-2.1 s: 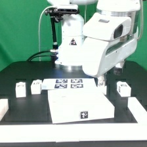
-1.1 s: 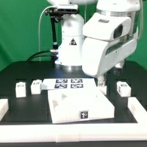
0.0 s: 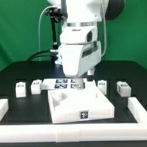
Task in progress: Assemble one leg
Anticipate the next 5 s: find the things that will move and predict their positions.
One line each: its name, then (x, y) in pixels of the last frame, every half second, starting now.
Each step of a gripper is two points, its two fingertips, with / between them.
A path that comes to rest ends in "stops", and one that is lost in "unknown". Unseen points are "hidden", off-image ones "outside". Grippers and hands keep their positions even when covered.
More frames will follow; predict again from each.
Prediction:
white square tabletop: (79, 105) (79, 105) (79, 105) (79, 105) (79, 105) (79, 104) (79, 104) (83, 107) (87, 109) (103, 110) (106, 111)
gripper: (82, 89)/(89, 82) (86, 89)/(82, 84) (81, 88)/(77, 82) (74, 91)/(71, 85) (78, 97)/(73, 90) (76, 95)/(74, 92) (75, 94)/(75, 93) (77, 94)/(77, 93) (86, 99)/(86, 98) (101, 101)/(101, 100) (102, 102)/(101, 99)

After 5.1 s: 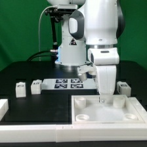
gripper: (103, 103)/(101, 99) (103, 104)/(100, 97) (103, 104)/(100, 97) (102, 87)/(102, 83) (99, 88)/(105, 84) (100, 87)/(118, 84) (117, 84)/(137, 81) (115, 84)/(135, 82) (114, 85)/(132, 82) (116, 87)/(134, 85) (114, 89)/(133, 88)

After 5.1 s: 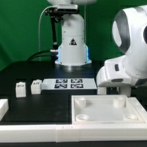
white table leg with tags: (124, 89) (124, 89) (124, 88) (125, 82) (125, 76) (126, 70) (128, 69) (126, 75) (127, 81) (132, 89) (136, 95)
gripper: (115, 89)/(133, 88) (120, 89)/(128, 88) (120, 89)/(128, 88) (119, 74)/(127, 74) (122, 79)/(131, 79) (120, 70)/(130, 69) (123, 68)/(132, 67) (118, 78)/(129, 77) (119, 81)/(129, 79) (125, 92)/(136, 90) (128, 95)/(140, 93)

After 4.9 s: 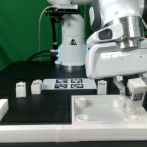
white table leg with tags: (136, 95) (134, 95) (132, 96) (132, 97) (134, 94) (132, 96) (132, 97) (131, 98) (130, 101) (130, 103) (131, 103)
gripper: (128, 95)/(139, 93) (127, 96)/(139, 95) (124, 97)/(135, 96) (125, 98)/(137, 97) (126, 95)/(137, 94) (125, 96)/(136, 95) (126, 98)/(138, 96) (124, 99)/(135, 98) (122, 103)/(133, 101) (122, 104)/(134, 102) (115, 105)/(140, 102)

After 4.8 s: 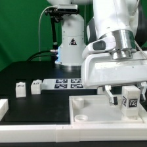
gripper: (117, 104)/(138, 102) (115, 105)/(140, 102) (114, 103)/(140, 100) (116, 99)/(142, 96) (120, 102)/(146, 97) (119, 102)/(146, 97) (126, 101)/(138, 99) (126, 101)/(139, 100) (127, 100)/(138, 103) (130, 99)/(138, 103) (124, 99)/(146, 105)

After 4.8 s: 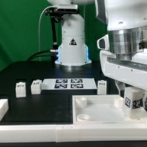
gripper: (126, 98)/(144, 105) (122, 101)/outside (119, 105)/(146, 102) (121, 104)/(142, 100) (126, 103)/(137, 101) (124, 102)/(137, 102) (127, 101)/(136, 104) (126, 100)/(137, 105) (122, 101)/outside (117, 104)/(146, 102) (118, 105)/(145, 102)

